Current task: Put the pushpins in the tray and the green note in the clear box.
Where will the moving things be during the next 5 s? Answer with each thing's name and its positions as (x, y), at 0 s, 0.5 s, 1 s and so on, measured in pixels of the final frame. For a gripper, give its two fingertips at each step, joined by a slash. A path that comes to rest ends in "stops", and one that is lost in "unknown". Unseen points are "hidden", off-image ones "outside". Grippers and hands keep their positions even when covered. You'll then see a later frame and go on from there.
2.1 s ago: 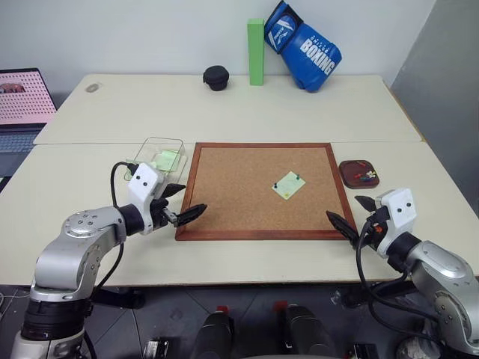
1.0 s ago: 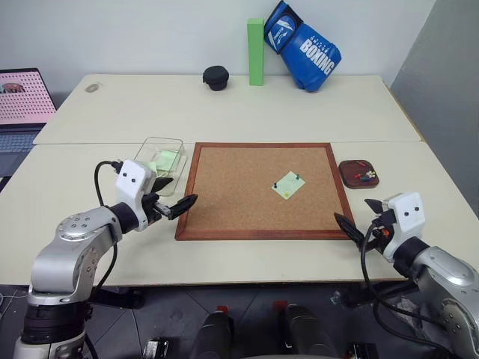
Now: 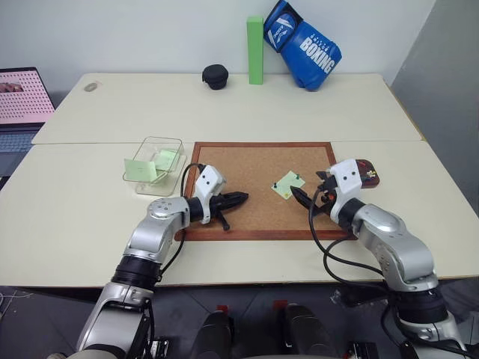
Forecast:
green pushpin: (298, 177) (297, 178) (295, 177) hidden hidden hidden hidden (359, 173) hidden hidden hidden
right gripper: (290, 186)/(316, 173) (281, 177)/(305, 166) (284, 179)/(300, 172) (290, 175)/(295, 173) (291, 174)/(295, 172) (327, 161)/(330, 160) (355, 157)/(358, 155) (353, 167)/(363, 164) (344, 166)/(367, 158) (318, 171)/(346, 158) (282, 191)/(303, 175)

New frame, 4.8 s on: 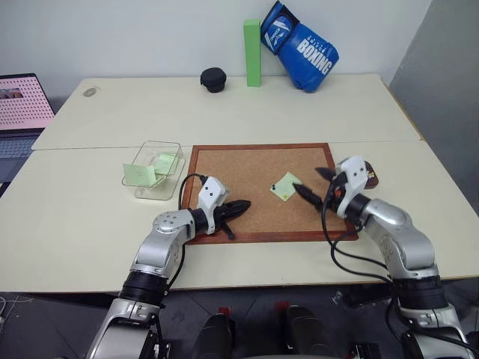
yellow pushpin: (284, 197) (284, 197) hidden hidden hidden hidden hidden hidden hidden (352, 168) (350, 167)
right gripper: (293, 183)/(315, 168) (266, 203)/(285, 185) (271, 199)/(283, 187) (276, 195)/(281, 190) (278, 185)/(280, 183) (329, 162)/(331, 159) (346, 165)/(348, 163) (345, 171)/(355, 162) (304, 187)/(318, 172) (258, 200)/(275, 182) (259, 186)/(272, 175)

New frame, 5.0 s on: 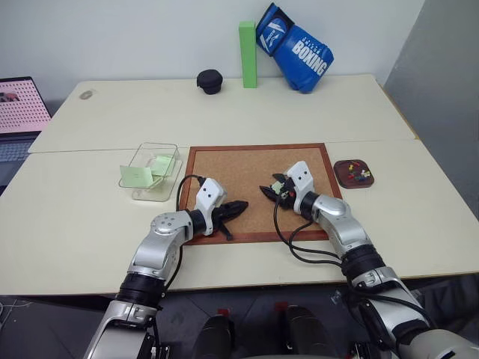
green paper note: (283, 187) (282, 185) (293, 167) (292, 170) (290, 177) (277, 181) (274, 182) (277, 183) (285, 186) (294, 189) (295, 186)
left gripper: (249, 202)/(249, 204) (248, 203)/(248, 205) (248, 203)/(248, 205) (252, 197)/(253, 200) (264, 183)/(261, 185) (277, 184)/(270, 185) (277, 186)/(273, 187) (278, 186)/(277, 187) (284, 185)/(284, 187) (292, 187)/(293, 190) (293, 183)/(293, 186)
right gripper: (259, 186)/(272, 175) (263, 183)/(265, 181) (268, 165)/(269, 162) (266, 169)/(268, 166) (266, 187)/(266, 184) (253, 202)/(253, 198) (249, 204)/(249, 200) (268, 191)/(268, 188) (316, 162)/(317, 159) (351, 152)/(354, 150) (340, 164)/(362, 158)

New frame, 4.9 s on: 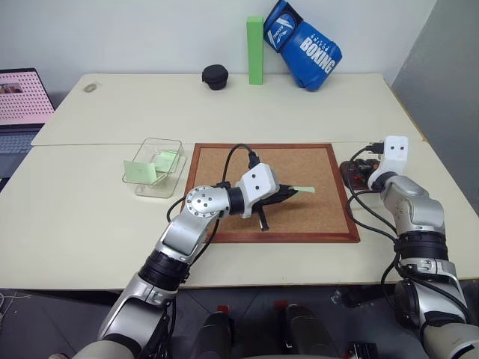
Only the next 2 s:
green paper note: (299, 191) (277, 163) (190, 141) (145, 152) (150, 166)
left gripper: (297, 188)/(298, 191) (274, 162)/(275, 164) (189, 139)/(191, 141) (133, 141)/(149, 139) (126, 147)/(157, 142)
right gripper: (346, 164)/(367, 159) (317, 167)/(341, 155) (277, 173)/(297, 145) (259, 174)/(276, 137) (260, 172)/(277, 135)

